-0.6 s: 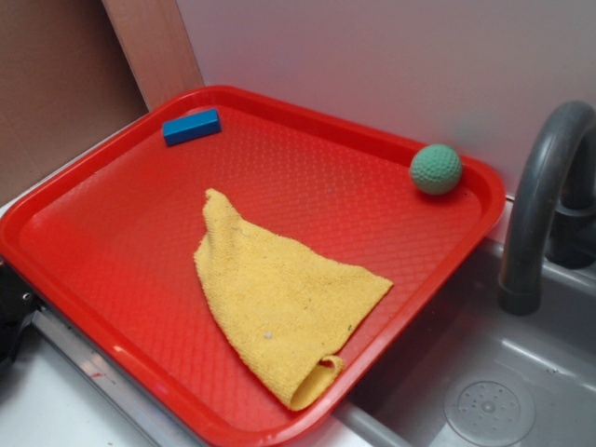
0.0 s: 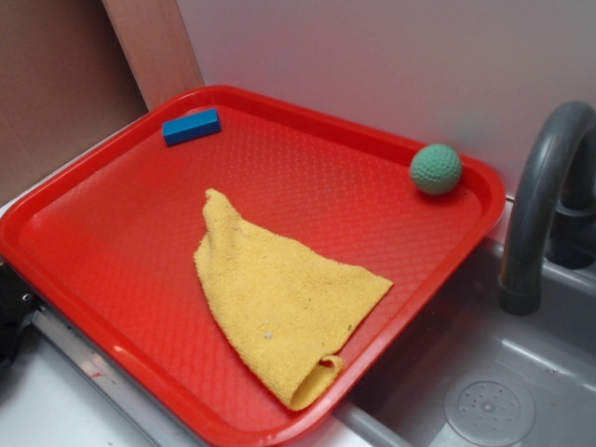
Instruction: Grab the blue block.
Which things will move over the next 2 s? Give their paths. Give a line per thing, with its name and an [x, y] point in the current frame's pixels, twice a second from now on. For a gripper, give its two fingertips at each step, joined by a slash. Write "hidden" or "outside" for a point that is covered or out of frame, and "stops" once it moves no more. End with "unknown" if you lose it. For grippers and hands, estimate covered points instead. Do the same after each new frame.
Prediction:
robot's right gripper: outside [37, 27]/[44, 55] [111, 62]/[121, 91] [168, 109]/[181, 135] [184, 124]/[196, 151]

